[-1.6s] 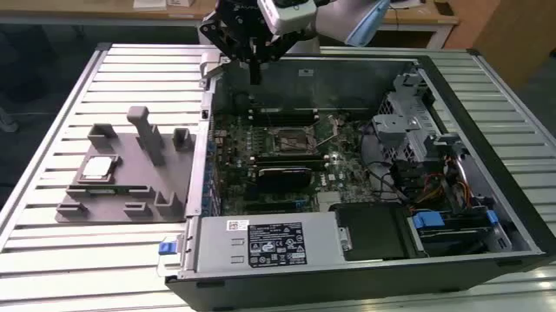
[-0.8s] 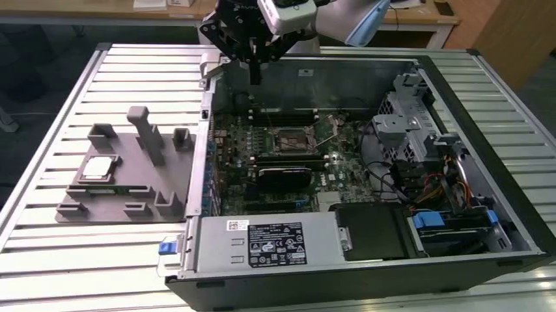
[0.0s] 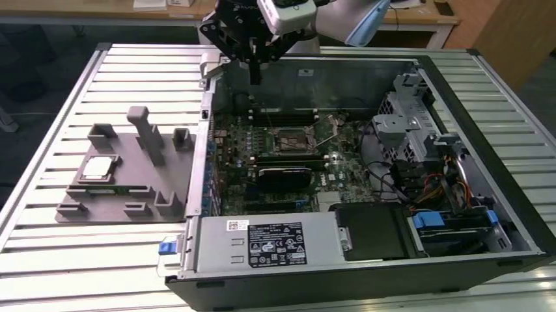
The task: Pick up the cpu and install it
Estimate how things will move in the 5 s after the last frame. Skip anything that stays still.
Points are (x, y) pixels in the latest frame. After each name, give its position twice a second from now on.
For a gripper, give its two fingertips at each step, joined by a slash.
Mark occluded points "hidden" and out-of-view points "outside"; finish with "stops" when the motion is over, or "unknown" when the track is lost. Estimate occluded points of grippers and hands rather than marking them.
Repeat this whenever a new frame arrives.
gripper: (256, 90)/(256, 90) (254, 90)/(254, 90) (250, 90)/(249, 90) (244, 90)/(243, 90) (237, 90)/(237, 90) (230, 90)/(229, 90) (220, 90)/(220, 90) (209, 90)/(209, 90) (199, 90)/(199, 90) (190, 90)/(190, 90) (181, 90)/(180, 90)

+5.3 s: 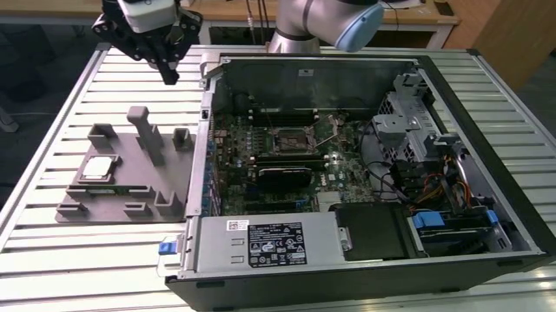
gripper: (175, 90)/(175, 90) (165, 90)/(165, 90) (156, 90)/(155, 90) (145, 90)/(145, 90) (134, 89)/(134, 89) (123, 89)/(123, 89) (113, 90)/(113, 90) (106, 94)/(106, 94) (103, 98)/(102, 98) (100, 102)/(99, 102) (96, 105)/(96, 105)

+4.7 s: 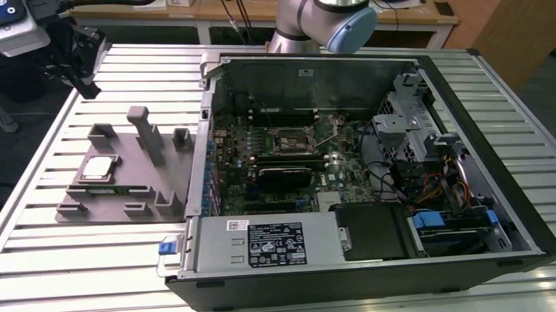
gripper: (98, 103)/(98, 103) (95, 107)/(95, 107) (94, 111)/(93, 111) (93, 115)/(93, 115) (93, 118)/(93, 118) (91, 119)/(90, 119) (83, 120)/(83, 120) (77, 120)/(76, 120) stops

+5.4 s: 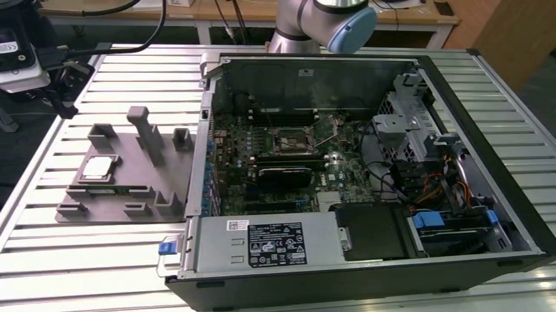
gripper: (75, 120)/(75, 120) (75, 120)/(75, 120) (75, 120)/(74, 120) (75, 121)/(74, 120) (79, 123)/(78, 123) (83, 125)/(82, 125) (86, 127)/(86, 127) (90, 129)/(89, 129) (92, 131)/(92, 131) (95, 134)/(95, 134) (94, 136)/(94, 136)

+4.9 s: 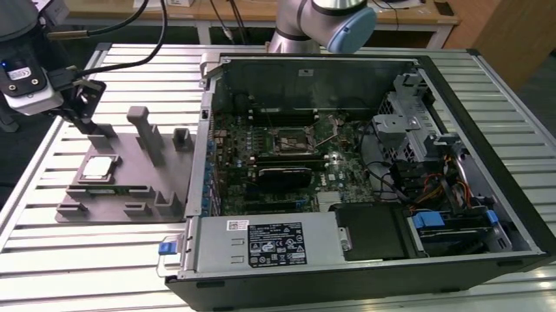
gripper: (94, 135)/(94, 135) (94, 137)/(93, 137) (93, 139)/(93, 139) (93, 140)/(93, 140) (93, 142)/(93, 142) (92, 145)/(92, 145) (91, 148)/(91, 148) (93, 151)/(93, 151) (94, 153)/(94, 153) stops

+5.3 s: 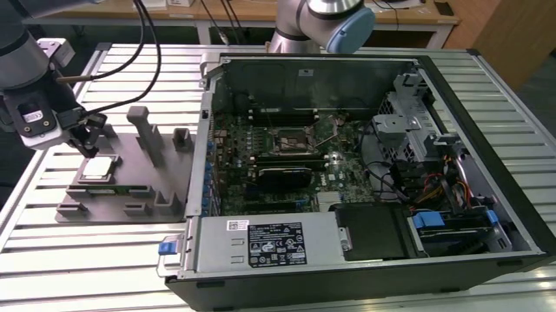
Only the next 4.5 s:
gripper: (96, 157)/(96, 157) (96, 159)/(96, 159) (97, 162)/(97, 162) (99, 164)/(99, 164) (100, 166)/(100, 166) (100, 166)/(100, 166) (101, 166)/(99, 166) (106, 167)/(95, 166) (111, 166)/(89, 166) (114, 166)/(85, 165)

